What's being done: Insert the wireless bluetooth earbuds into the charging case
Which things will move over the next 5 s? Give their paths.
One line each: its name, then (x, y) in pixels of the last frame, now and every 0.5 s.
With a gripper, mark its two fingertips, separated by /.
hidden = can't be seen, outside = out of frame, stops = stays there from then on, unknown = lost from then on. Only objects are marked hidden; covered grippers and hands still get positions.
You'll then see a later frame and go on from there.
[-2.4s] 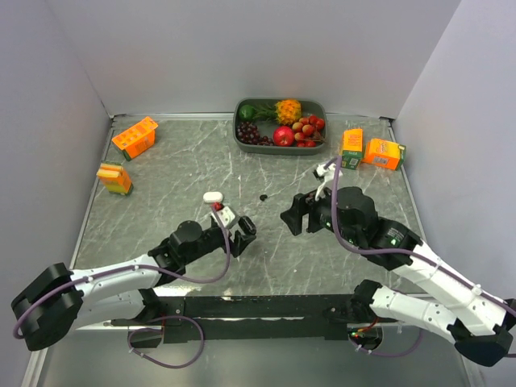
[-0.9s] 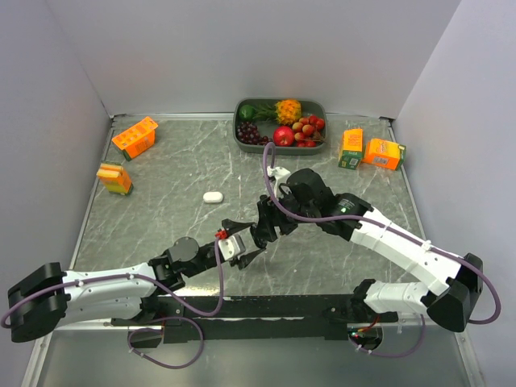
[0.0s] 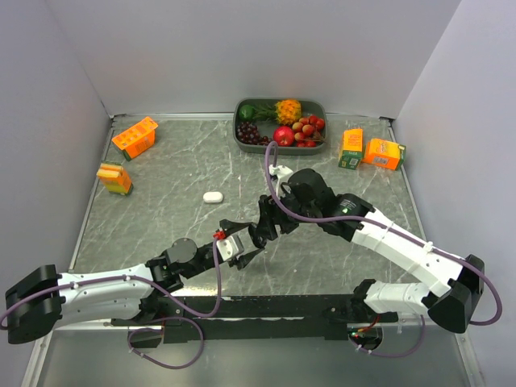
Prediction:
black charging case: (256, 236) (256, 235) (256, 234) (258, 233) (259, 233) (261, 231) (268, 227) (268, 228) (261, 230) (255, 234) (253, 235)
robot's left gripper: (254, 225)/(264, 247) (253, 224)/(263, 246) (252, 223)/(263, 245) (254, 223)/(265, 245) (254, 222)/(265, 244) (253, 218)/(266, 242) (244, 212)/(262, 239) (252, 220)/(265, 250) (258, 227)/(266, 255) (257, 224)/(265, 249) (259, 227)/(265, 247)
robot's right gripper: (257, 231)/(273, 221) (259, 229)/(275, 219) (261, 226)/(277, 216) (260, 227)/(271, 220) (263, 225)/(265, 224) (264, 221)/(266, 220) (271, 217)/(272, 215) (273, 217)/(274, 215) (266, 221)/(267, 218) (260, 225)/(261, 222) (257, 227)/(258, 224)

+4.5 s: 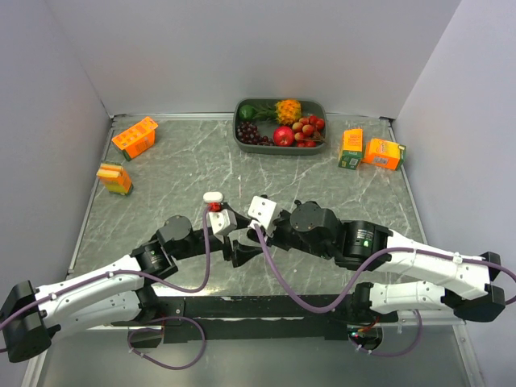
black charging case: (255, 234) (253, 235) (253, 236) (254, 235) (250, 234) (239, 238) (232, 238) stops
robot's left gripper: (258, 224)/(265, 249) (260, 228)/(265, 247) (262, 238)/(264, 246) (261, 237)/(262, 245) (254, 236)/(256, 244) (243, 241)/(244, 249) (240, 241)/(242, 249) stops
robot's right gripper: (259, 225)/(260, 222) (257, 228)/(258, 225) (256, 229)/(257, 226) (254, 235)/(260, 220) (256, 231)/(268, 207) (282, 191)/(300, 185) (296, 205)/(306, 207) (303, 199)/(310, 201) stops

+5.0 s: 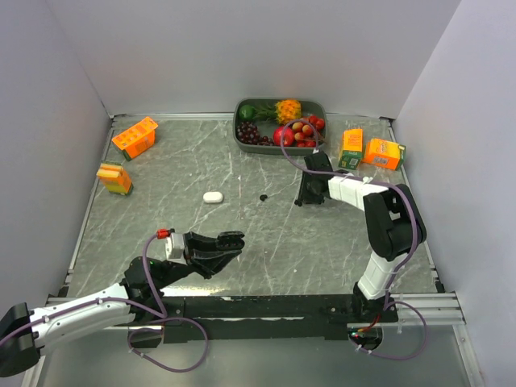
black charging case: (231, 239) (231, 240) (231, 240) (231, 240) (233, 236) (241, 225) (248, 211) (247, 206) (246, 202) stops
black earbud: (298, 203) (295, 204) (293, 206) (292, 206) (291, 200) (289, 202) (283, 208) (274, 204) (265, 200) (260, 201) hidden
robot's left gripper: (238, 242)/(241, 249) (239, 242)/(242, 250) (239, 243)/(242, 250) (240, 243)/(242, 251) (239, 240)/(242, 247) (248, 229)/(252, 236) (253, 213)/(257, 220) (251, 207)/(255, 213) (251, 205)/(255, 212) stops
robot's right gripper: (300, 200)/(307, 201) (297, 202)/(302, 203) (297, 204)/(297, 204) (296, 202)/(296, 202) (290, 189)/(290, 189) (293, 201)/(293, 201) (289, 204)/(289, 204) (273, 196)/(273, 196) (263, 196)/(263, 196) stops

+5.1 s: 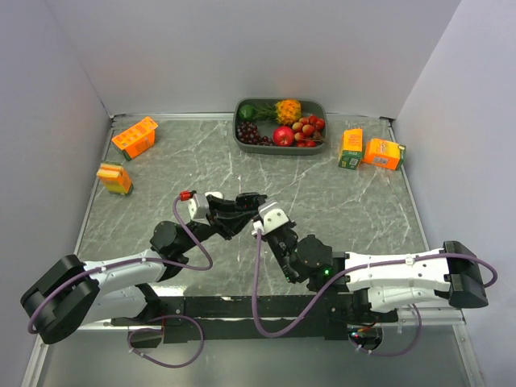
black charging case: (248, 201) (249, 202) (250, 202) (250, 201) (249, 200) (248, 207) (246, 222) (235, 233) (227, 231) (222, 229) (222, 228)
robot's left gripper: (255, 204)/(258, 210) (255, 205)/(258, 212) (256, 205)/(259, 212) (256, 205)/(259, 211) (255, 203)/(259, 210) (252, 200)/(255, 207) (258, 227)/(258, 235) (238, 239)/(237, 248) (230, 234)/(231, 243) stops
robot's right gripper: (260, 197)/(260, 197) (258, 199)/(258, 199) (258, 202)/(258, 202) (259, 205)/(259, 205) (257, 208)/(260, 205) (276, 186)/(287, 180) (289, 180)/(300, 176) (280, 192)/(289, 192) (263, 186)/(272, 186) (266, 192)/(275, 192) (264, 194)/(272, 194)

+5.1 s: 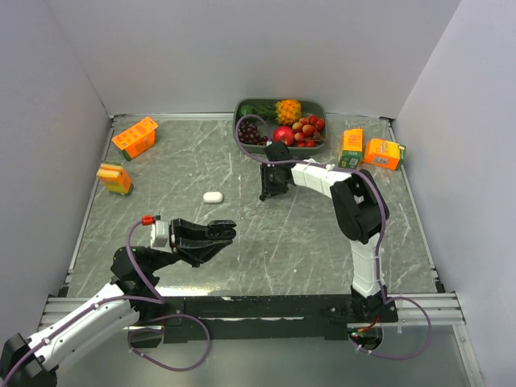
black earbud: (263, 197) (265, 198) (268, 199) (271, 200) (271, 201) (271, 201) (271, 201) (272, 201) (273, 201) (271, 201) (269, 201)
robot's right gripper: (263, 195)/(271, 194) (266, 195)/(266, 195) (271, 198)/(271, 198) (270, 199)/(279, 199) (274, 204)/(282, 206) (274, 198)/(281, 201) (273, 196)/(279, 198) (274, 198)/(279, 200) (276, 201)/(276, 201) (275, 202)/(275, 202) (270, 202)/(272, 201)

